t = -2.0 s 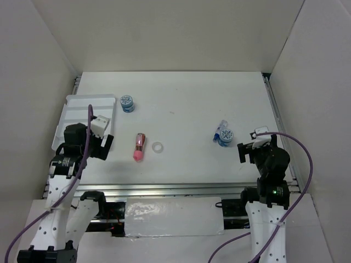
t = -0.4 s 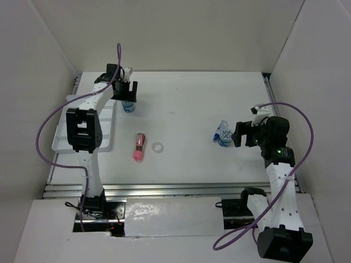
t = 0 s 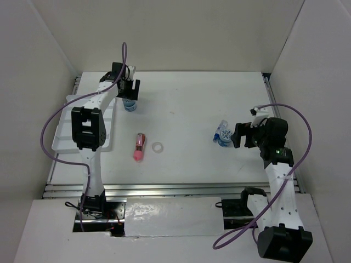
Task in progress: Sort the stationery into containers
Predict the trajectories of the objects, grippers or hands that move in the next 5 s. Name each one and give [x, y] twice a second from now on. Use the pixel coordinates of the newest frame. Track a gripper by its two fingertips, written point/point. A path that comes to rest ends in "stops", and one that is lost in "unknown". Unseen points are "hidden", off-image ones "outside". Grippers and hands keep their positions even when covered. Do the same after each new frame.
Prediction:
blue jar with patterned lid: [129, 103] [129, 103] [128, 103] [77, 91] [80, 100] [79, 99] [79, 97] [83, 98] stops
robot's left gripper: [123, 97]/[137, 99] [123, 102]/[136, 104] [122, 102]/[134, 103] [70, 89]/[84, 88] [73, 101]/[86, 99] [73, 99]/[85, 97] [73, 97]/[86, 95] [77, 98]/[89, 97] [79, 101]/[91, 100] [75, 86]/[92, 85] [84, 90]/[101, 90]
robot's right gripper: [232, 136]/[250, 133] [231, 139]/[249, 136] [231, 139]/[249, 136] [231, 140]/[248, 137] [231, 140]/[248, 137] [231, 140]/[248, 137] [231, 140]/[248, 137] [231, 140]/[248, 137] [231, 140]/[249, 137] [232, 142]/[249, 139] [226, 141]/[242, 137]

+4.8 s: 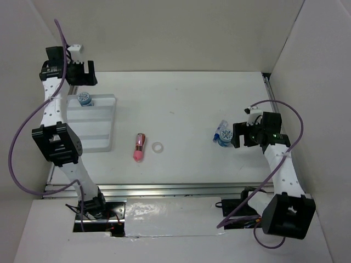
blue jar with patterned lid: [225, 138] [225, 138] [226, 139] [213, 119] [189, 116] [165, 124] [164, 124] [164, 124] [162, 124] [125, 102] [104, 95]
robot's left gripper: [79, 81]/[96, 81] [87, 97]/[103, 97] [87, 98]/[103, 98] [86, 98]/[102, 98] [88, 99]/[104, 99] [108, 106]/[122, 109] [150, 114]/[161, 123] [159, 119]/[170, 127] [159, 120]/[168, 126] [126, 101]/[137, 104] [94, 93]/[106, 94]
robot's right gripper: [231, 141]/[248, 138] [219, 143]/[235, 138] [221, 141]/[232, 137] [220, 121]/[233, 115] [168, 129]/[177, 122] [164, 127]/[177, 118] [215, 116]/[232, 113] [225, 128]/[240, 128] [224, 127]/[240, 128] [222, 134]/[237, 135] [221, 138]/[236, 137]

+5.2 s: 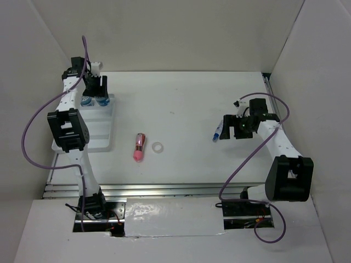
clear glue bottle with blue cap: [220, 130] [220, 130] [220, 130] [220, 130] [220, 130] [220, 130] [211, 133] [193, 138] [178, 150] [170, 155] [168, 158]
robot's left gripper: [95, 96]/[107, 97] [95, 95]/[107, 96] [96, 98]/[108, 98] [95, 97]/[110, 98] [95, 89]/[111, 91] [97, 96]/[113, 98] [103, 105]/[116, 111] [137, 124]/[142, 143] [155, 141]/[154, 156] [162, 146]/[159, 158] [161, 147]/[159, 158]
robot's right gripper: [220, 138]/[235, 137] [219, 139]/[235, 138] [219, 140]/[234, 139] [222, 140]/[238, 140] [221, 136]/[236, 137] [214, 129]/[225, 130] [208, 131]/[213, 130] [190, 137]/[194, 135] [174, 149]/[176, 149] [164, 153]/[165, 154] [162, 157]/[163, 157]

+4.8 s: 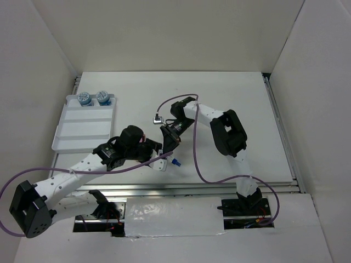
clear glue bottle with blue cap: [168, 157] [168, 158] [168, 159] [167, 159] [143, 140] [114, 120] [93, 111] [92, 110] [96, 110] hidden [96, 110]
robot's left gripper: [162, 146]/[159, 158] [160, 149]/[158, 159] [161, 150]/[158, 159] [159, 152]/[157, 159] [144, 150]/[143, 158] [99, 110]/[100, 118] [83, 107]/[83, 113] [83, 106]/[83, 112] [85, 100]/[85, 111] [110, 104]/[107, 117] [138, 136]/[130, 148]
robot's right gripper: [163, 156]/[164, 156] [162, 157]/[163, 158] [162, 158]/[163, 158] [162, 158]/[164, 159] [185, 130]/[186, 131] [193, 132]/[195, 134] [192, 133]/[194, 135] [190, 136]/[192, 138] [190, 136]/[192, 138] [192, 138]/[194, 140] [196, 137]/[198, 140]

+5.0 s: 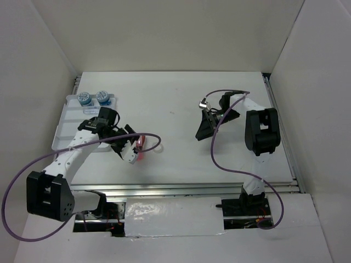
pink capped tube: [139, 147] hidden hidden hidden hidden hidden hidden [96, 120] [89, 124] [89, 127] [88, 128]
robot's left gripper: [137, 135]/[130, 147] [140, 140]/[130, 152] [145, 140]/[134, 151] [148, 145]/[141, 151] [153, 151]/[145, 155] [148, 149]/[141, 155] [124, 114]/[120, 123] [94, 115]/[91, 123] [89, 119]/[87, 127] [89, 118]/[87, 128] [123, 104]/[124, 113]
robot's right gripper: [196, 137]/[197, 140] [197, 139]/[199, 142] [199, 141]/[200, 143] [201, 141]/[202, 143] [200, 141]/[202, 144] [199, 142]/[201, 145] [197, 144]/[198, 146] [196, 145]/[198, 147] [196, 145]/[198, 148] [196, 146]/[198, 148] [198, 145]/[200, 148]

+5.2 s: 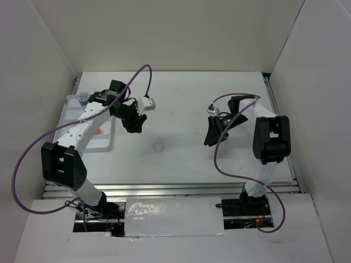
clear tape roll: [159, 147] [159, 147] [159, 147] [159, 147] [156, 148] [110, 129] [84, 136] [85, 141] stops
robot's left gripper: [139, 125]/[142, 132] [157, 138]/[160, 142] [158, 139]/[161, 143] [155, 141]/[159, 145] [154, 145]/[155, 145] [112, 126]/[113, 126] [82, 134]/[83, 135] [82, 139]/[83, 139] [79, 139]/[84, 140] [75, 131]/[88, 135] [87, 113]/[103, 121]
robot's right gripper: [205, 144]/[209, 145] [218, 144]/[224, 145] [218, 146]/[225, 147] [218, 147]/[225, 147] [218, 147]/[225, 147] [216, 147]/[222, 147] [213, 147]/[219, 147] [213, 147]/[219, 147] [213, 147]/[219, 147] [213, 146]/[220, 146] [232, 138]/[249, 132]

